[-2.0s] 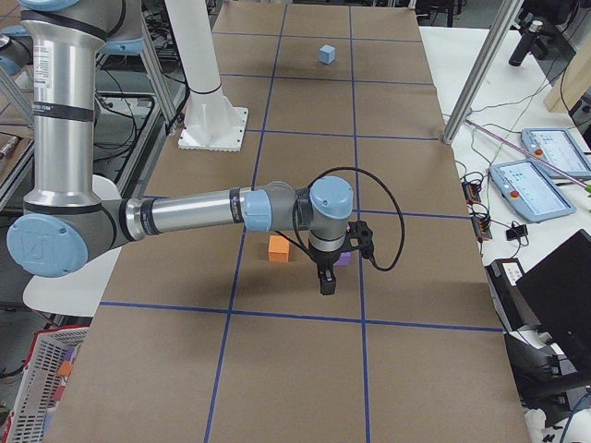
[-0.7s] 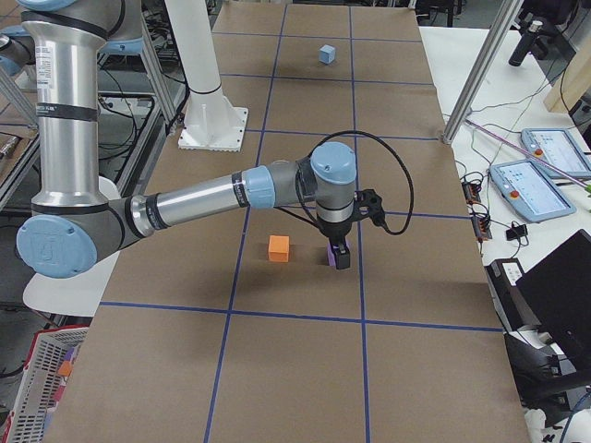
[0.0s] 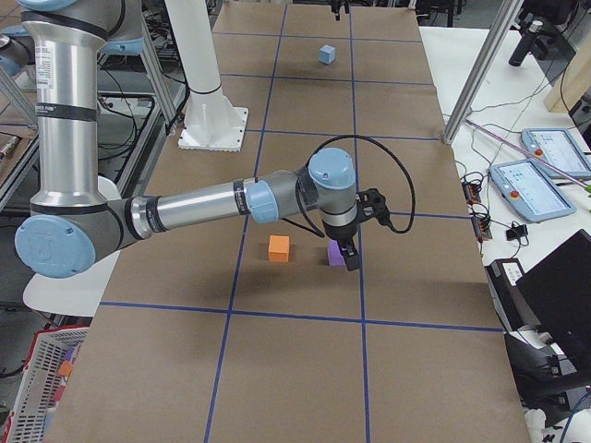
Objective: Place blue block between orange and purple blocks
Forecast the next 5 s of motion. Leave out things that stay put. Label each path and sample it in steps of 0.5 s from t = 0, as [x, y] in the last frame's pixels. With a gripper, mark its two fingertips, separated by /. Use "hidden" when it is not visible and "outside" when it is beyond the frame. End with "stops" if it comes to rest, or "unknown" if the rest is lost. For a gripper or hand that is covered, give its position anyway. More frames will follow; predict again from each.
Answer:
light blue block: [327, 54] [327, 54] [327, 54] [327, 55] [329, 55] [328, 66] [322, 96] [319, 116] [317, 127] stops
robot's left gripper: [346, 14]/[337, 21] [336, 40]/[328, 47] [331, 49]/[322, 57] [327, 54]/[319, 61] [326, 58]/[320, 63] [329, 63]/[324, 68] [318, 96]/[315, 102] [316, 121]/[314, 128] [315, 122]/[314, 134] [324, 107]/[321, 119] [341, 64]/[335, 74]
robot's right gripper: [339, 238]/[351, 267] [339, 240]/[350, 269] [338, 241]/[349, 270] [337, 243]/[348, 271] [336, 243]/[347, 272] [336, 244]/[346, 273] [337, 241]/[347, 270] [341, 233]/[350, 262] [343, 229]/[351, 257] [355, 195]/[362, 221] [350, 145]/[350, 167]

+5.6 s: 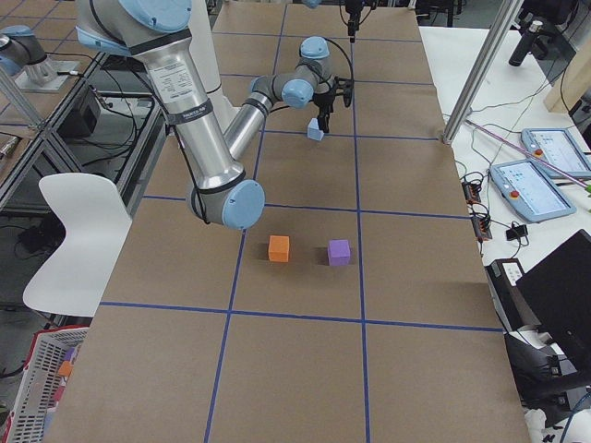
light blue block: [317, 129] [317, 129] [317, 129] [317, 129] [317, 129] [320, 134] [328, 148] [336, 162] [336, 182] [326, 208] [315, 234]
robot's left gripper: [355, 33]/[350, 44] [354, 8]/[345, 17] outside outside outside outside outside outside stops
robot's right gripper: [330, 114]/[326, 133] [316, 108]/[312, 124] [313, 115]/[308, 129] [317, 119]/[312, 131] [318, 126]/[314, 138] [320, 129]/[317, 137] [334, 128]/[331, 138] [347, 148]/[346, 160] [336, 189]/[336, 202] [324, 228]/[324, 243] [315, 238]/[313, 253]

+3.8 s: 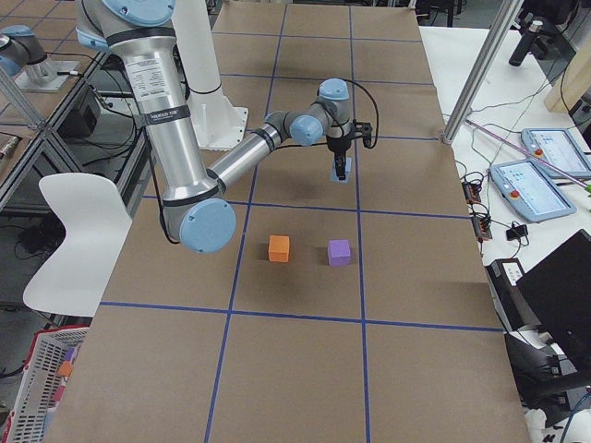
light blue block: [341, 170] [330, 196] [320, 222] [311, 245] [313, 247] [312, 247] [311, 246] hidden hidden hidden hidden
robot's right gripper: [342, 167]/[342, 180] [329, 214]/[329, 228] [317, 235]/[316, 251] [314, 240]/[313, 256] [316, 244]/[316, 259] [315, 239]/[314, 257] [318, 225]/[318, 248] [329, 244]/[334, 270] [322, 266]/[327, 297] [313, 276]/[317, 308] [314, 272]/[319, 304]

